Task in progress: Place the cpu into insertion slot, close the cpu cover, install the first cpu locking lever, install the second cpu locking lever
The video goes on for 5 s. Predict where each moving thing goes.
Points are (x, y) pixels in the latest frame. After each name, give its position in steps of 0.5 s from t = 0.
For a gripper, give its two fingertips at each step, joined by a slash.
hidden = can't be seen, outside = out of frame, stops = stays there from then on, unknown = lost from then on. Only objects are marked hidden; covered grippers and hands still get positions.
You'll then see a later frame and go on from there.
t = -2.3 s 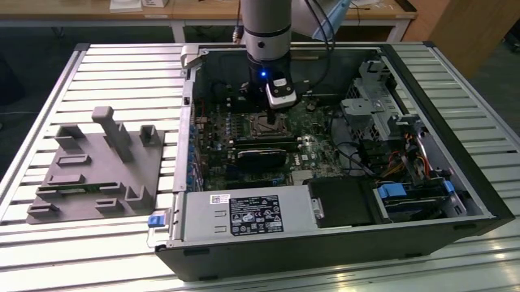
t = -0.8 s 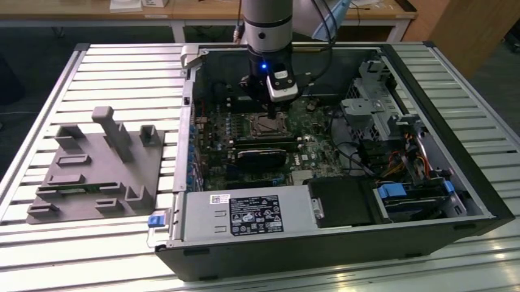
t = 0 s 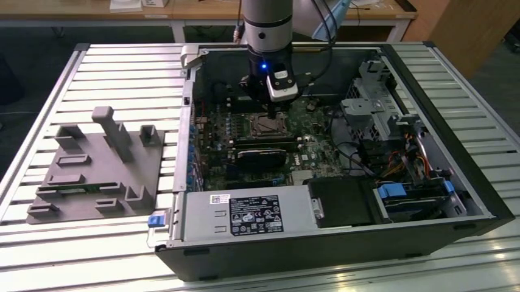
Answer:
gripper: (272, 120)/(272, 120) (273, 120)/(272, 120) (273, 122)/(273, 122) (274, 125)/(273, 125) (274, 128)/(274, 128) (274, 131)/(274, 130) (274, 131)/(273, 131) (273, 132)/(273, 132) (269, 133)/(268, 133) (264, 135)/(264, 135) (261, 137)/(261, 137)

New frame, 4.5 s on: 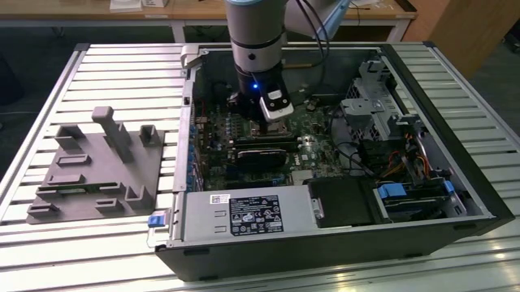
gripper: (264, 135)/(264, 135) (261, 137)/(261, 137) (260, 137)/(260, 137) (259, 138)/(259, 138) (257, 138)/(257, 138) (255, 139)/(255, 139) (253, 139)/(252, 139) (252, 138)/(252, 138) (252, 138)/(251, 138) (251, 138)/(251, 138) (252, 133)/(251, 133)

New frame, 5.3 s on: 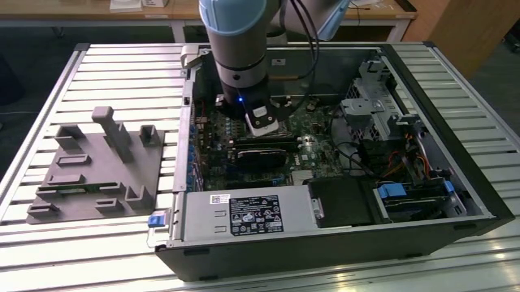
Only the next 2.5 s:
gripper: (252, 131)/(252, 131) (253, 133)/(253, 133) (261, 133)/(261, 133) (269, 131)/(269, 131) (272, 127)/(272, 127) (273, 124)/(273, 124)

